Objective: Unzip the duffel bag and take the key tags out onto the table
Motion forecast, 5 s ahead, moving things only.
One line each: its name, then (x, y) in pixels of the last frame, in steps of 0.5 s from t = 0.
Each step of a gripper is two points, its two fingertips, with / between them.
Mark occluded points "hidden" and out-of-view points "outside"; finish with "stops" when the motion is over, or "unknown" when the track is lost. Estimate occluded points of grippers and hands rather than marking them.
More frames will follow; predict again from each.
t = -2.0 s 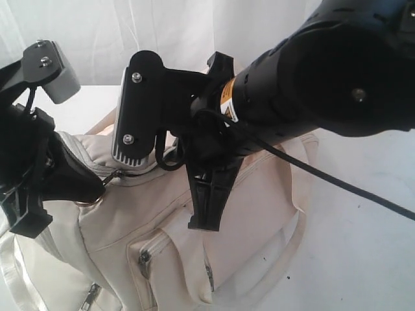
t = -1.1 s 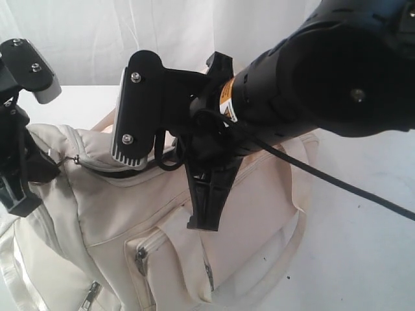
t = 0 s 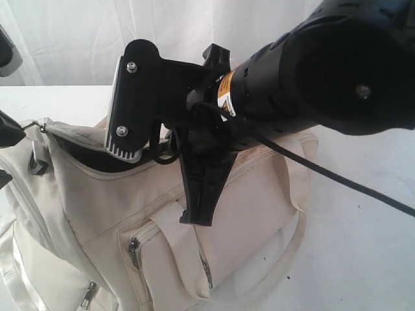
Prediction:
robot's left gripper: (7, 127)/(12, 132) (19, 141)/(23, 145) (39, 127)/(43, 130) (41, 130)/(45, 133) (29, 113)/(34, 115) (37, 120)/(41, 122) (36, 120)/(42, 123) outside/(18, 115) outside outside (42, 96)/(68, 131)
robot's right gripper: (175, 150)/(175, 148) (181, 158)/(182, 156) (184, 169)/(184, 167) (183, 170)/(183, 168) (183, 170)/(183, 168) (182, 169)/(182, 167) (179, 166)/(180, 164) (188, 173)/(188, 172) (165, 116)/(165, 114) (144, 80)/(144, 79) (132, 55)/(132, 53)

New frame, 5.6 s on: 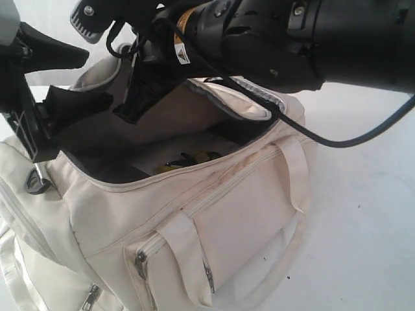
cream duffel bag: (154, 187) (154, 182) (154, 175) (152, 170) (154, 187) (154, 190) stops
robot's left gripper: (83, 57)/(112, 98) (109, 59)/(113, 63) (85, 40)/(90, 42) (11, 50)/(17, 51) outside/(16, 69) outside outside outside outside outside outside
robot's right gripper: (135, 58)/(136, 56) (140, 62)/(141, 61) (179, 66)/(208, 35) (211, 114)/(240, 85) (213, 112)/(236, 89) (205, 104)/(227, 82) (210, 94)/(219, 85) (169, 149)/(169, 149) (131, 187)/(131, 187) (141, 209)/(141, 209) (141, 209)/(141, 209)

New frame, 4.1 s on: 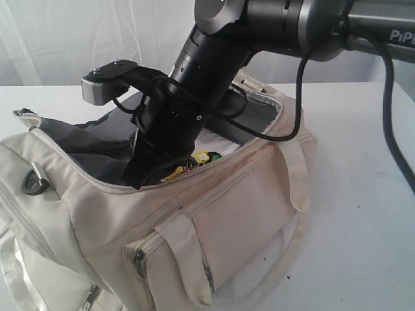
robot's right gripper: (132, 193)/(132, 193) (141, 209)/(141, 209) stops

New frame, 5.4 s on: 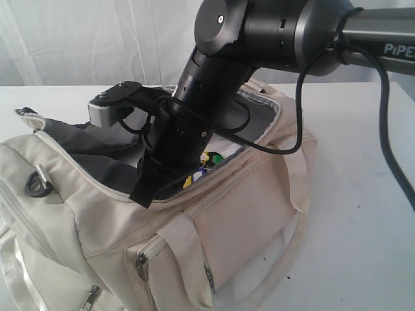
ring of colourful key tags: (190, 168) (190, 168) (190, 168) (190, 168) (191, 168) (182, 150) (178, 150) (173, 152) (167, 154) (164, 156) (166, 153)
robot's right gripper: (140, 209)/(140, 209) (140, 209)/(140, 209) (168, 143)/(168, 143) (176, 173)/(187, 152) (180, 171)/(183, 166) (172, 113)/(173, 111) (171, 112)/(172, 111) (153, 102)/(154, 101) (141, 119)/(161, 104) (157, 146)/(177, 122) (165, 138)/(171, 131)

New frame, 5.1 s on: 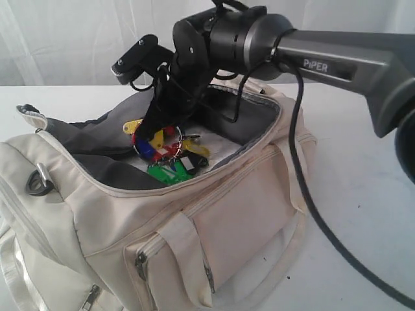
ring of colourful key tags: (167, 152) (188, 136) (188, 128) (224, 82) (318, 64) (367, 143) (349, 180) (331, 193) (340, 206) (349, 219) (347, 219)
robot's right gripper: (162, 122)/(169, 115) (177, 107)/(185, 99) (179, 85)/(187, 77) (219, 28)/(229, 19) (311, 9)/(323, 2) (367, 99)/(381, 92) (365, 139)/(377, 133) (332, 152)/(344, 148) (327, 184)/(339, 181) (321, 209)/(332, 206) (309, 216)/(328, 211)

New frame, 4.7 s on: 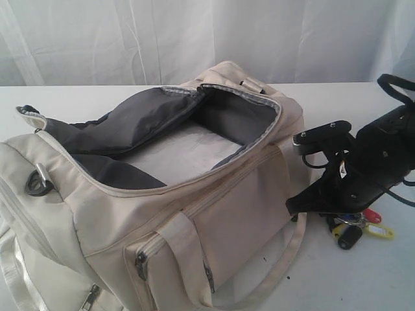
ring of colourful key tags: (350, 220) (345, 218) (341, 215) stops
robot's right gripper: (318, 212)/(329, 208) (305, 203)/(336, 196) (342, 132)/(344, 132) (359, 104)/(359, 104) (367, 100)/(367, 100) (402, 87)/(402, 87) outside (413, 246)/(413, 246) outside outside outside

